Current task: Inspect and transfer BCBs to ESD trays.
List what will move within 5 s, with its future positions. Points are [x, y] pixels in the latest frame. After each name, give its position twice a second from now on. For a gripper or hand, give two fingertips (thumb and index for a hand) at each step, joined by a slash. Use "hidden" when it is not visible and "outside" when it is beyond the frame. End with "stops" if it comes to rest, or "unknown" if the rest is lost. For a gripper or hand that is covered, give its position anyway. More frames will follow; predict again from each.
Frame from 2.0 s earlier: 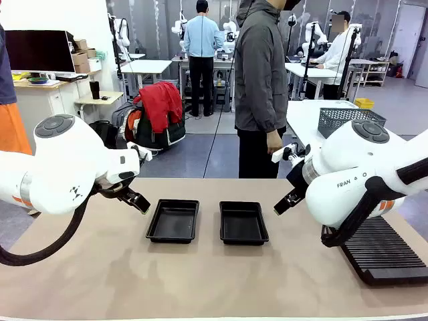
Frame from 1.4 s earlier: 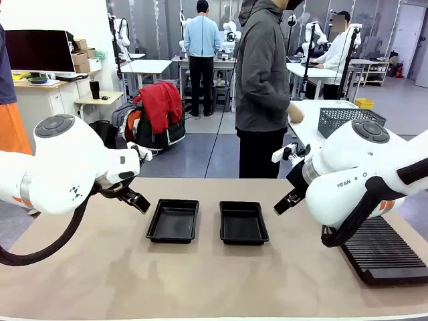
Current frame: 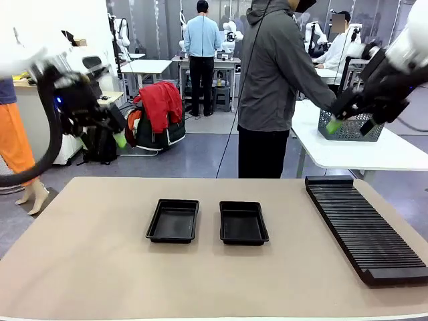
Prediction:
green circuit board: hidden hidden hidden [349, 80] [345, 80] [339, 80] [334, 80] stops
hand on the left: [348, 119]/[352, 123] [349, 121]/[355, 122] [354, 121]/[361, 121] [357, 91]/[362, 93] [348, 74]/[351, 78] [333, 78]/[335, 82] [321, 82]/[323, 86] [326, 81]/[328, 85] [331, 80]/[334, 83] [336, 78]/[338, 82] [337, 77]/[340, 80]
hand on the right: outside outside outside outside outside outside [330, 79]/[344, 72] [328, 78]/[339, 73] [326, 78]/[334, 75] [324, 78]/[330, 76] [324, 77]/[330, 76]
robot's left gripper: [122, 146]/[91, 147] [103, 111]/[68, 120] [100, 88]/[67, 107] [96, 83]/[61, 102] [90, 79]/[56, 99] [91, 80]/[57, 100] [93, 72]/[58, 92] [97, 65]/[62, 84] stops
robot's right gripper: [361, 134]/[330, 131] [393, 112]/[364, 94] [415, 104]/[388, 78] [417, 98]/[390, 72] [414, 94]/[388, 68] [415, 93]/[388, 68] [423, 84]/[396, 58] [426, 80]/[399, 54] stops

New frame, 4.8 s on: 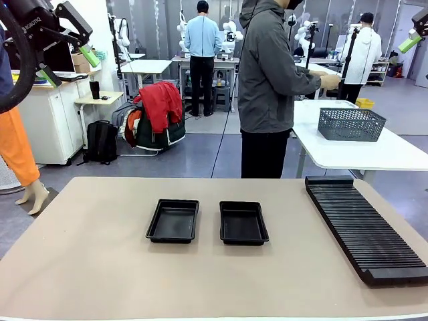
green circuit board: [335, 80] [335, 80] [334, 82] [337, 76] [336, 78] [336, 78] [336, 78] [317, 91] [299, 104] [307, 120] [349, 150]
hand on the left: [337, 77]/[340, 80] [336, 76]/[340, 80] [335, 79]/[338, 84] [334, 72]/[338, 81] [340, 76]/[340, 80] [340, 78]/[338, 82] [338, 78]/[339, 82] [318, 89]/[317, 97] [298, 100]/[294, 112] [268, 122]/[264, 134] [231, 155]/[230, 161]
hand on the right: [324, 78]/[330, 76] [324, 77]/[330, 76] [322, 78]/[329, 76] [320, 78]/[326, 76] outside outside outside outside outside [310, 115]/[314, 118] [352, 141]/[357, 146]

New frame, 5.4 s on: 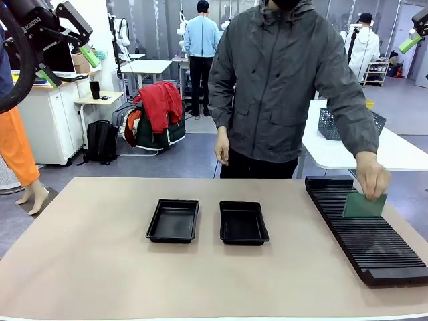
green circuit board: [364, 205] [362, 216] [364, 219] stops
hand on the left: [227, 159]/[227, 165] [225, 159]/[225, 165] [223, 159]/[223, 164] [221, 161]/[221, 167] [225, 165]/[224, 171] [246, 159]/[245, 164] [283, 135]/[281, 140] [317, 117]/[316, 121] [340, 119]/[343, 121] [347, 120]/[352, 121] [348, 120]/[354, 122]
hand on the right: [366, 193]/[370, 199] [365, 206]/[368, 212] [368, 209]/[374, 215] [334, 171]/[341, 177] [298, 146]/[301, 151] [281, 140]/[282, 144] outside outside outside outside outside
robot's right gripper: [427, 80]/[400, 53] [427, 80]/[400, 53] [427, 80]/[400, 53] [427, 80]/[400, 53] [427, 80]/[400, 53] [427, 80]/[400, 53] [421, 93]/[394, 79] [403, 122]/[385, 124] [392, 146]/[388, 162] [388, 169]/[395, 190] [381, 182]/[394, 204]

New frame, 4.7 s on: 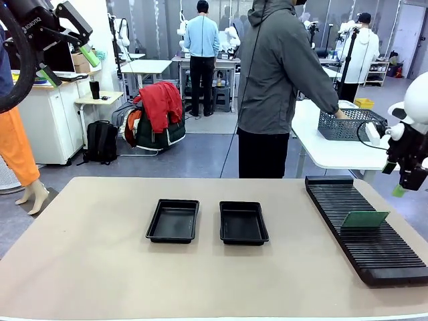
green circuit board: hidden hidden hidden [325, 83] [326, 82] [333, 84] [336, 84] [334, 86] [330, 85] stops
hand on the left: [346, 120]/[351, 122] [350, 120]/[356, 122] [341, 100]/[346, 104] [332, 79]/[336, 85] [330, 76]/[334, 82] [327, 86]/[329, 92] [324, 87]/[326, 93] [325, 85]/[326, 94] [329, 81]/[329, 89] stops
hand on the right: outside outside outside [324, 76]/[334, 74] [324, 76]/[333, 74] [327, 83]/[340, 78] [328, 86]/[342, 78] [327, 85]/[336, 82] [324, 79]/[331, 78] [322, 78]/[329, 77] [321, 78]/[328, 77]
robot's right gripper: [385, 175]/[395, 196] [379, 187]/[392, 210] [369, 197]/[382, 219] [358, 205]/[371, 226] [357, 205]/[369, 227] [357, 205]/[369, 227] [356, 207]/[368, 227] [360, 209]/[370, 225] [362, 213]/[369, 225] [363, 216]/[367, 223] [365, 219]/[366, 221]

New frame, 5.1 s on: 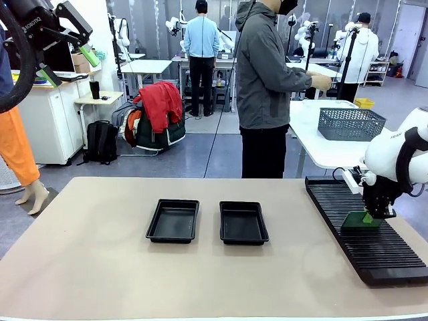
green circuit board: [364, 219] [366, 217] [378, 195] [395, 164] [403, 144] [411, 124] [413, 120] [410, 119] [390, 119] [337, 129] [284, 148]
green circuit board: [329, 84] [330, 83] [334, 82] [336, 81] [333, 79] [331, 78] [328, 76] [324, 76] [324, 83] [327, 108] hidden
hand on the left: [330, 80]/[330, 88] [331, 82]/[331, 89] [331, 80]/[334, 89] [331, 76]/[336, 86] [332, 77]/[334, 84] [332, 77]/[332, 83] [324, 75]/[327, 84] [316, 74]/[324, 86] [313, 78]/[321, 89] [302, 98]/[305, 108] [296, 111]/[294, 121]
hand on the right: [321, 78]/[328, 78] [320, 78]/[327, 78] [317, 78]/[324, 78] [312, 79]/[319, 78] [310, 80]/[316, 80] [308, 81]/[313, 82] [311, 81]/[318, 76] [311, 79]/[319, 72] [314, 84]/[321, 78] [325, 106]/[331, 106] outside
robot's right gripper: [365, 220]/[366, 221] [368, 217]/[368, 218] [379, 195]/[379, 196] [407, 148]/[408, 149] [423, 121]/[424, 121] [424, 120]/[425, 120] [423, 120]/[424, 120] [423, 120]/[424, 120] [389, 118]/[390, 119] [337, 131]/[336, 132] [276, 152]/[276, 152]

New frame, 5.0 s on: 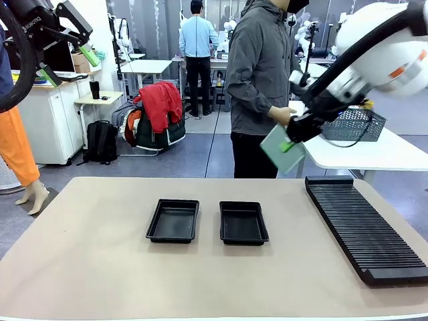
green circuit board: [284, 148] [237, 170] [190, 192] [179, 207] [174, 219] [173, 219] [173, 219] [172, 219] [172, 222] [182, 225] [182, 225]
hand on the left: [296, 111]/[294, 121] [288, 115]/[286, 124] [280, 120]/[278, 128] [312, 84]/[314, 90] outside outside outside outside outside [326, 79]/[330, 83] outside
robot's right gripper: [276, 152]/[276, 152] [218, 176]/[217, 176] [183, 191]/[183, 190] [179, 207]/[179, 206] [176, 216]/[176, 215] [174, 215]/[174, 215] [174, 215]/[174, 215] [178, 219]/[170, 211] [184, 220]/[164, 206] [201, 206]/[175, 198] [202, 191]/[173, 187]

